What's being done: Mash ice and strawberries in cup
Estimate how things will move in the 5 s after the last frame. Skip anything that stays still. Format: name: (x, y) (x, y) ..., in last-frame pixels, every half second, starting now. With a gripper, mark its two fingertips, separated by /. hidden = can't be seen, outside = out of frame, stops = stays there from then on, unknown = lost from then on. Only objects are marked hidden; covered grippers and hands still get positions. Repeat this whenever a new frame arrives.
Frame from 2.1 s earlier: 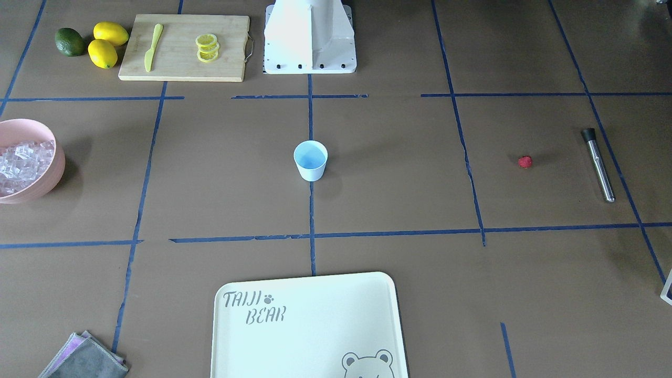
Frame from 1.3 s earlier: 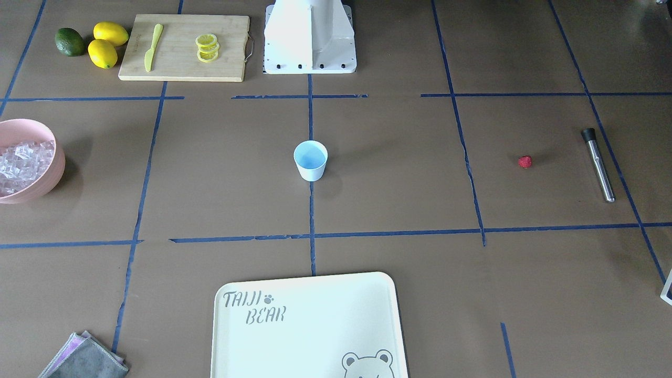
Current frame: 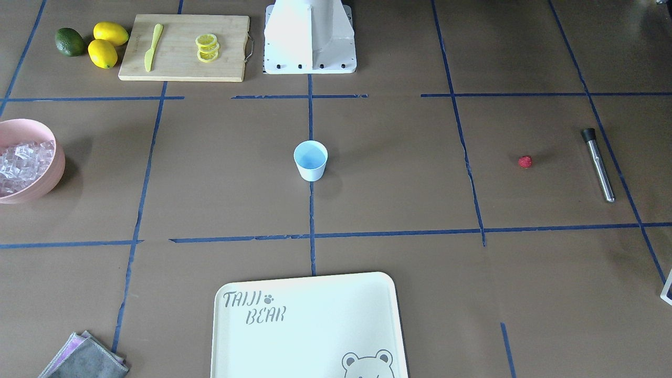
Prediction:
clear ice cube: (23, 151) (23, 151) (23, 151) (23, 151) (23, 151) (23, 151) (23, 151) (22, 152) (21, 150) (18, 144) (15, 139)
robot's right gripper: outside outside outside (11, 146)/outside (23, 148)/outside (27, 150)/(1, 151) (27, 153)/(1, 154) (29, 153)/(3, 154) (30, 153)/(4, 154) (23, 154)/(12, 154) (11, 137)/(1, 138)

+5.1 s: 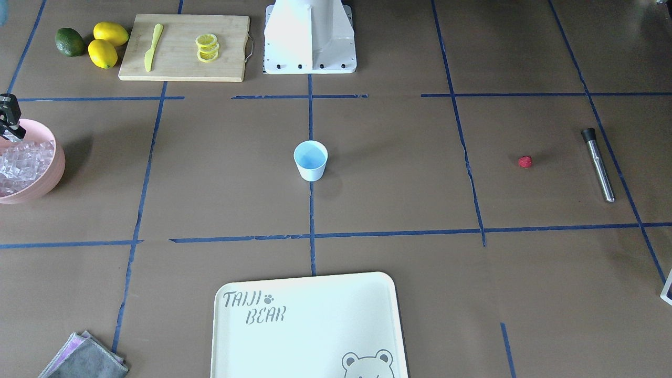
clear ice cube: (15, 138) (113, 137) (211, 136) (291, 137) (304, 142) (311, 144) (313, 144) hidden hidden hidden hidden
robot's right gripper: (15, 137)/(4, 138) (85, 155)/(73, 156) (228, 145)/(218, 144) (299, 142)/(289, 141) (312, 151)/(302, 149) (315, 151)/(305, 150) (317, 151)/(306, 150) (322, 151)/(300, 148) (329, 150)/(295, 146) (316, 151)/(275, 146) (199, 136)/(152, 135)

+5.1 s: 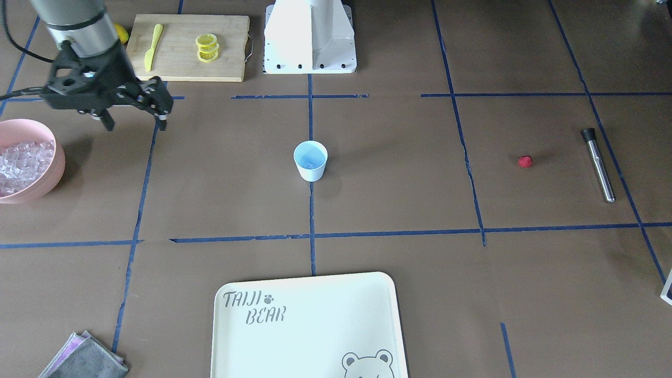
clear ice cube: (3, 163) (3, 163) (3, 163) (3, 163) (3, 163) (3, 163) (3, 163) (2, 163) (1, 164) (4, 155) (11, 132)
robot's right gripper: (158, 131)/(108, 131) (46, 124)/outside (18, 138)/outside (10, 149)/outside (6, 156)/outside (4, 159)/outside (5, 160)/outside (6, 162)/outside (4, 163)/outside outside outside

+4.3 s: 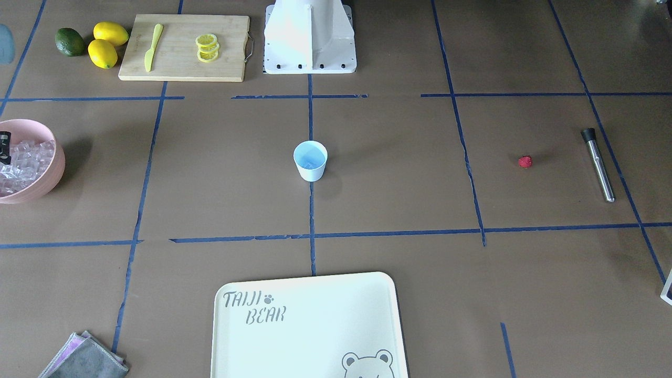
clear ice cube: (1, 164) (8, 141) (54, 128) (177, 137) hidden hidden hidden hidden hidden (311, 166) (311, 166)
robot's right gripper: outside outside (45, 125)/(32, 125) (174, 135)/(162, 135) (282, 145)/(271, 144) (322, 155)/(313, 154) (317, 157)/(307, 155) (314, 157)/(304, 155) (328, 155)/(294, 150) (306, 145)/(265, 141) (194, 123)/(148, 122)

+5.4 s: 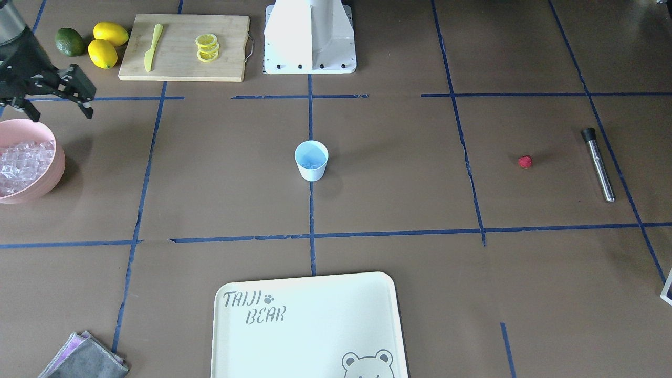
clear ice cube: (8, 172) (8, 172) (8, 172) (8, 172) (8, 172) (8, 172) (7, 168) (5, 160) (2, 151) (91, 140) (184, 133)
robot's right gripper: (88, 118)/(37, 121) (21, 136)/outside (16, 156)/outside (17, 168)/outside (17, 173)/outside (15, 175)/outside (17, 174)/outside (10, 174)/outside (1, 154)/outside (54, 141)/(41, 141) (205, 133)/(193, 132)

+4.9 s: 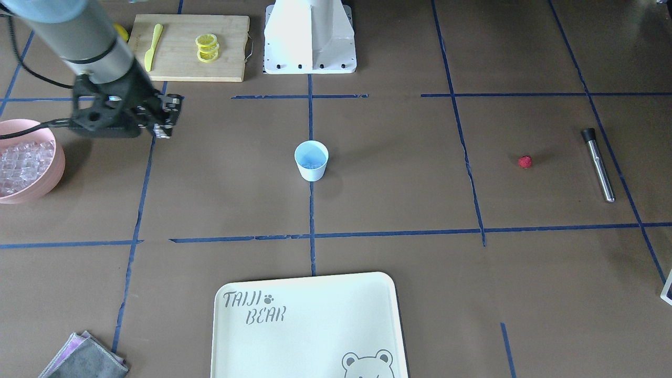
clear ice cube: (161, 131) (247, 139) (306, 145) (310, 148) (311, 152) (311, 156) (312, 160) stops
robot's left gripper: outside outside outside outside outside outside outside/(670, 113) (630, 125)/(593, 120) (573, 137)/(538, 137) (549, 155)/(517, 157) (542, 161)/(512, 163)
robot's right gripper: (162, 135)/(150, 135) (287, 142)/(277, 141) (312, 149)/(302, 148) (314, 152)/(305, 151) (318, 152)/(302, 151) (329, 151)/(289, 147) (306, 154)/(265, 150) (243, 156)/(197, 154) (193, 167)/(144, 165) (86, 177)/(30, 180) (1, 172)/outside

